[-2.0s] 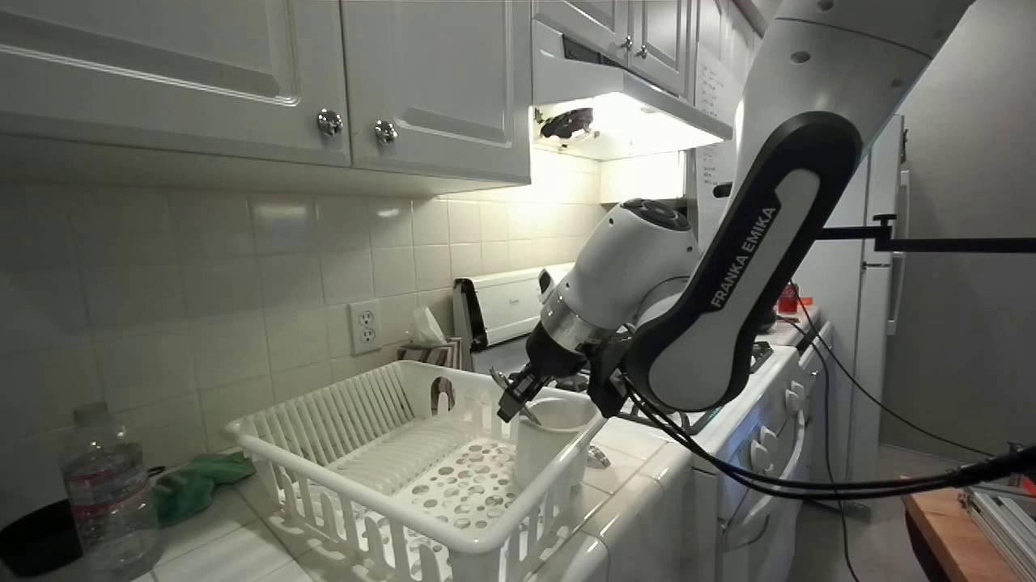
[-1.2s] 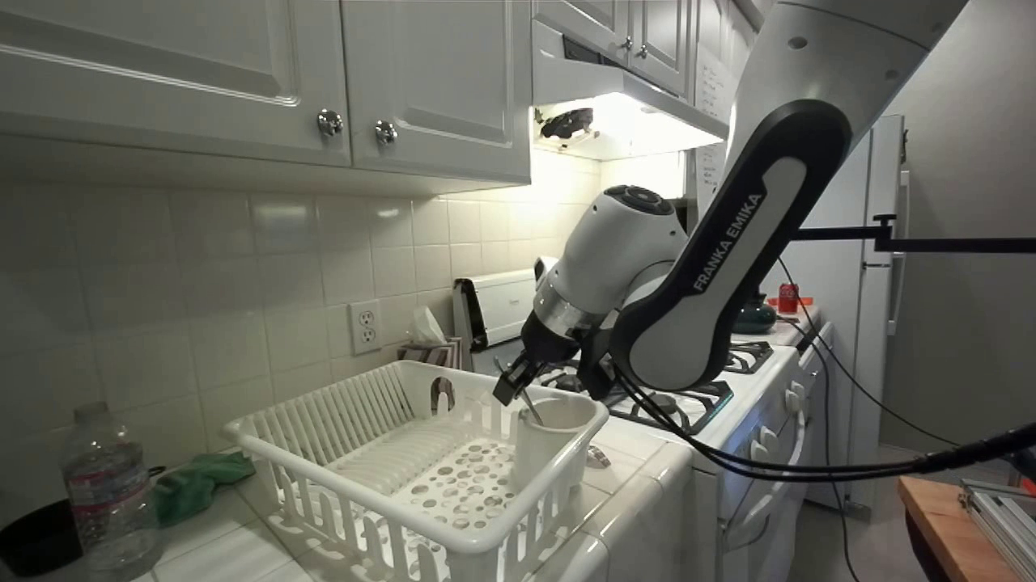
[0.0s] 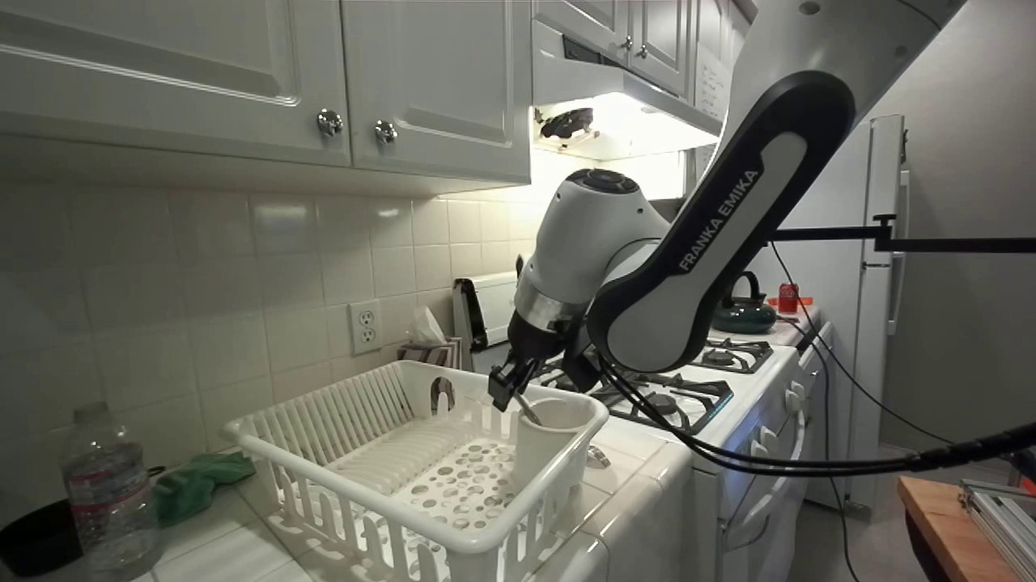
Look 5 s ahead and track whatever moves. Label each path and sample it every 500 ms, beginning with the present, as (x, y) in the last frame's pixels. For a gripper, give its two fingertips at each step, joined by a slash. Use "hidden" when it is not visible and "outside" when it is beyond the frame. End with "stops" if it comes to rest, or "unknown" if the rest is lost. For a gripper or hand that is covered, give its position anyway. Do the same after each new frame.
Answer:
metal spoon: (536, 422) (536, 422) (536, 422) (535, 421) (534, 420) (532, 414) (529, 395) (528, 369) (531, 343) (550, 333) (575, 333)
gripper: (515, 390)/(498, 406) (526, 383)/(497, 411) (523, 389)/(498, 416) (512, 400)/(501, 412) (509, 399)/(506, 402) (506, 394)/(503, 396) (503, 367)/(500, 370) (502, 340)/(499, 342) (507, 310)/(504, 312) (526, 303)/(522, 304) (553, 308)/(550, 309)

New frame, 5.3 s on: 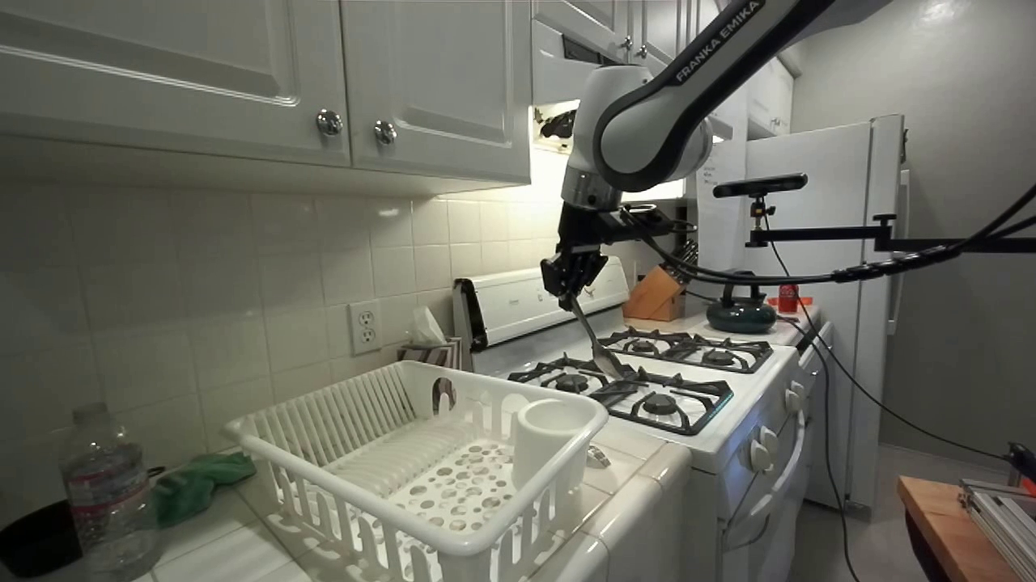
metal spoon: (591, 335) (604, 355) (602, 371) (596, 386) (589, 401) (586, 408) (583, 415) (583, 424) (584, 433) (590, 430) (596, 427)
gripper: (567, 308)/(564, 309) (578, 325)/(575, 327) (582, 352)/(579, 353) (571, 361)/(568, 362) (571, 376)/(568, 378) (568, 383)/(565, 384) (565, 385)/(562, 386) (565, 399)/(562, 400) (569, 411)/(567, 413) (570, 414)/(564, 417) (568, 397)/(546, 410)

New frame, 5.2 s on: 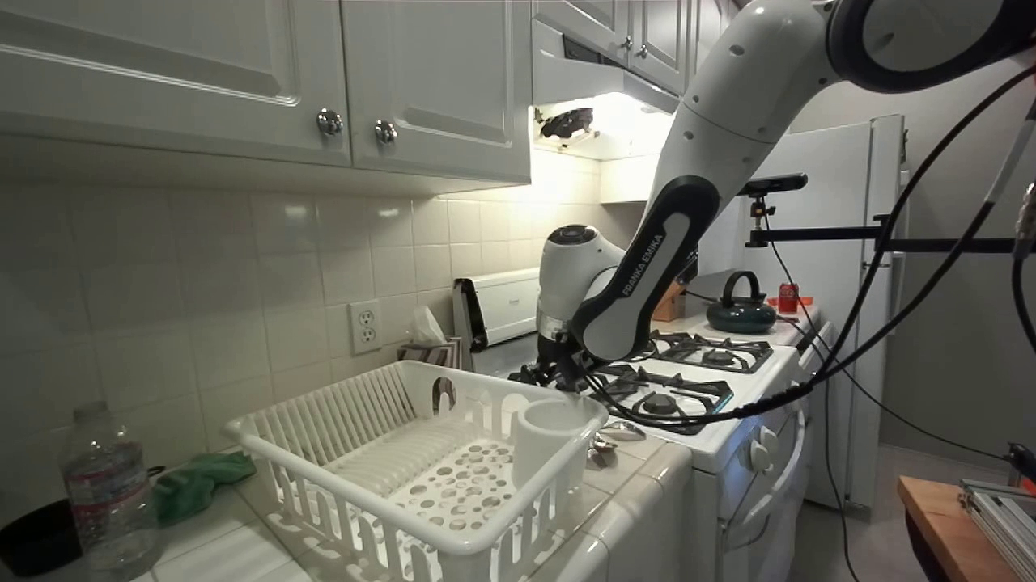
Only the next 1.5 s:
gripper: (567, 386)/(537, 402) (566, 347)/(530, 360) (587, 323)/(551, 334) (624, 302)/(592, 312)

